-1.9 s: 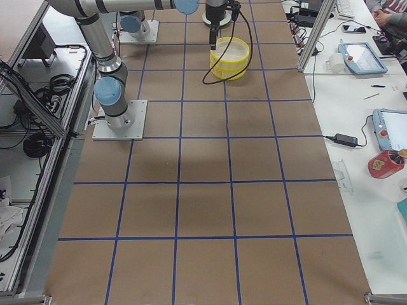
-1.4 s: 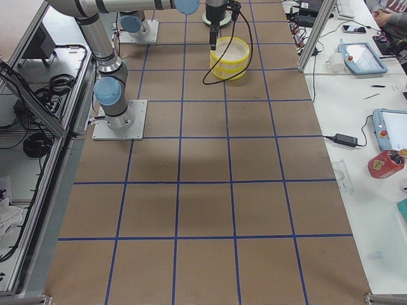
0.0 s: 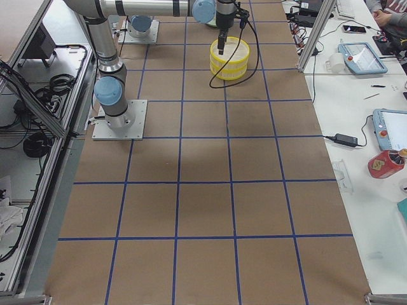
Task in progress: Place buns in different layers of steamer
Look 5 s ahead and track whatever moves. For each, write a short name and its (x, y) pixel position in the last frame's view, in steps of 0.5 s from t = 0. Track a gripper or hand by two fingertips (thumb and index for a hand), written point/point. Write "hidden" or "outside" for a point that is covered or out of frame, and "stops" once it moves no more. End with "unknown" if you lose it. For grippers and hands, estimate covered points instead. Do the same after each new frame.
human hand: (378, 12)/(374, 15) (372, 17)/(370, 21) (366, 22)/(365, 27) (360, 27)/(361, 33) (369, 24)/(368, 27) (377, 21)/(375, 21) (383, 20)/(380, 19) (382, 23)/(381, 27) stops
robot's left gripper: (217, 3)/(221, 10) (218, 8)/(221, 16) (217, 10)/(221, 18) (216, 13)/(219, 19) (216, 14)/(216, 15) (216, 6)/(217, 7) (220, 2)/(220, 3) (223, 7)/(223, 7) (226, 19)/(227, 19) (233, 36)/(233, 36) (235, 49)/(235, 50)
robot's right gripper: (224, 43)/(220, 54) (226, 43)/(223, 54) (230, 44)/(226, 55) (232, 54)/(229, 64) (230, 60)/(228, 69) (229, 64)/(228, 67) (225, 58)/(225, 59) (227, 55)/(227, 56) (227, 62)/(227, 63) (224, 65)/(224, 66) (224, 65)/(224, 67)

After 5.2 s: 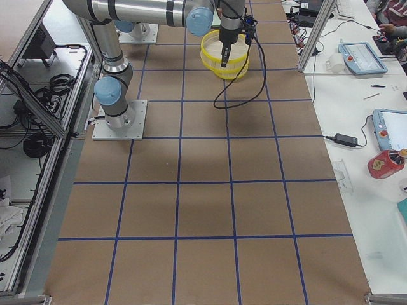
yellow steamer layer: (225, 50) (228, 49) (232, 48) (236, 47) (237, 47) (234, 49) (232, 51) stops
robot's left gripper: (234, 51)/(235, 51) (231, 44)/(238, 48) (231, 25)/(236, 32) (231, 8)/(234, 16) outside/(224, 5) outside/(220, 6) (223, 3)/(220, 11) (223, 8)/(220, 15) (222, 10)/(219, 17) (220, 12)/(220, 13) (222, 5)/(221, 6)
robot's right gripper: (224, 65)/(223, 67) (224, 65)/(224, 66) (226, 64)/(226, 65) (234, 59)/(234, 60) (234, 59)/(233, 60) (230, 63)/(230, 63) stops

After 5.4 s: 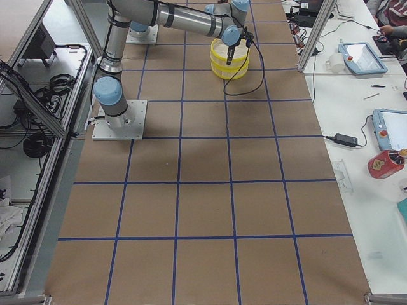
human hand: (382, 27)/(381, 31) (380, 25)/(381, 31) (382, 29)/(382, 32) (382, 28)/(382, 32) (382, 27)/(381, 31) (382, 27)/(381, 30) (382, 26)/(381, 30) (382, 26)/(381, 30) (381, 25)/(380, 28) (380, 23)/(376, 21) (380, 22)/(375, 20)
robot's left gripper: (223, 3)/(222, 4) (224, 3)/(223, 4) (221, 6)/(221, 6) (220, 5)/(220, 6) (220, 3)/(220, 4) (219, 2)/(219, 3) (219, 2)/(219, 3) (219, 2)/(219, 3) (220, 6)/(220, 7) (226, 15)/(227, 15) (236, 33)/(236, 34)
robot's right gripper: (228, 64)/(228, 65) (229, 63)/(229, 64) (229, 63)/(229, 64) (229, 64)/(229, 65) (229, 64)/(229, 65) (229, 64)/(229, 65) (229, 64)/(229, 65) (229, 63)/(229, 66) (233, 56)/(231, 63) (229, 45)/(227, 55) (222, 43)/(219, 55)

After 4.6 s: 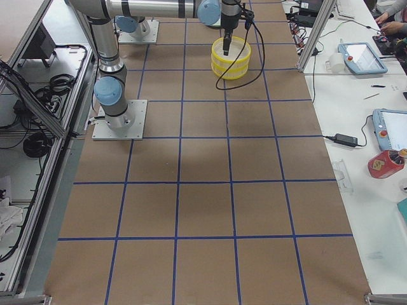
human hand: (380, 22)/(375, 20) (380, 22)/(375, 20) (380, 23)/(375, 20) (380, 23)/(375, 20) (379, 23)/(375, 20) (379, 23)/(375, 20) (379, 23)/(375, 20) (379, 23)/(375, 20) (382, 24)/(378, 24) stops
robot's left gripper: (227, 17)/(228, 17) (236, 36)/(237, 36) (234, 46)/(235, 47) (231, 41)/(235, 45) (229, 31)/(234, 37) (223, 6)/(227, 14) outside outside/(218, 1) stops

